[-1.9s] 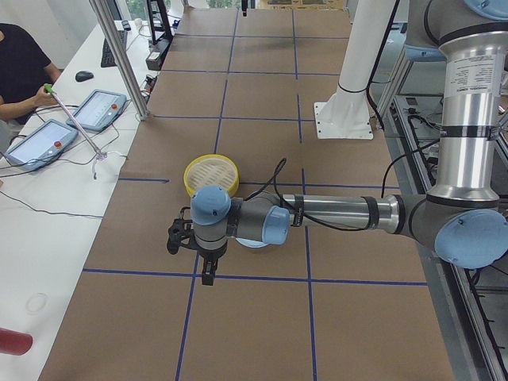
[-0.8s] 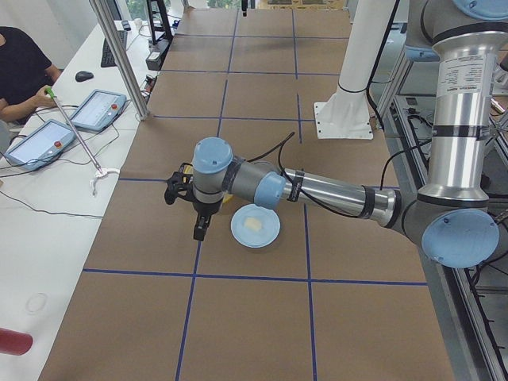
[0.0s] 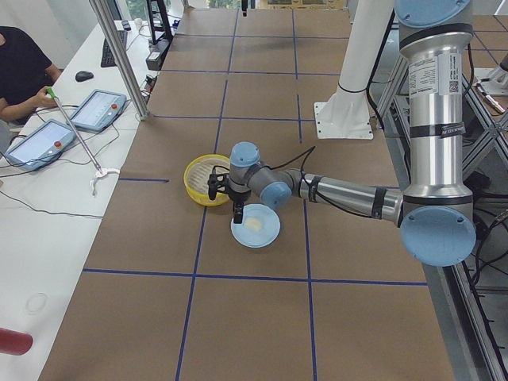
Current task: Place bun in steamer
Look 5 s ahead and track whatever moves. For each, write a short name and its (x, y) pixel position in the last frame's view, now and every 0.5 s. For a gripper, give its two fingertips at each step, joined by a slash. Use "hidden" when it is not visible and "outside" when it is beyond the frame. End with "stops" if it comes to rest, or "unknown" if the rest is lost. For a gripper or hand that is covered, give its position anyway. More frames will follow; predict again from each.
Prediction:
pale cream bun: (253, 225) (253, 225) (253, 225) (253, 225) (253, 225) (253, 224) (254, 219) (254, 214) (253, 207) (236, 188) (214, 163)
left black gripper (near arm): (237, 224)/(238, 217) (247, 228)/(248, 222) (252, 230)/(252, 223) (253, 232)/(253, 224) (254, 233)/(254, 225) (254, 230)/(254, 224) (255, 226)/(255, 219) (256, 220)/(256, 214) (255, 213)/(255, 206) (238, 193)/(238, 187) (214, 167)/(215, 162)

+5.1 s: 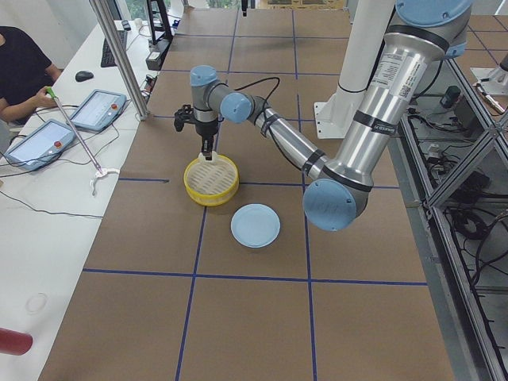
pale cream bun: (208, 156) (209, 164) (211, 171) (212, 174) stops
left black gripper (near arm): (208, 160)/(209, 156) (210, 169)/(211, 164) (211, 173)/(212, 169) (207, 170)/(208, 165) (204, 167)/(204, 161) (194, 175)/(196, 170) (198, 212)/(200, 206) (212, 262)/(214, 256) (221, 291)/(223, 285) (224, 295)/(225, 288) (226, 297)/(226, 290)

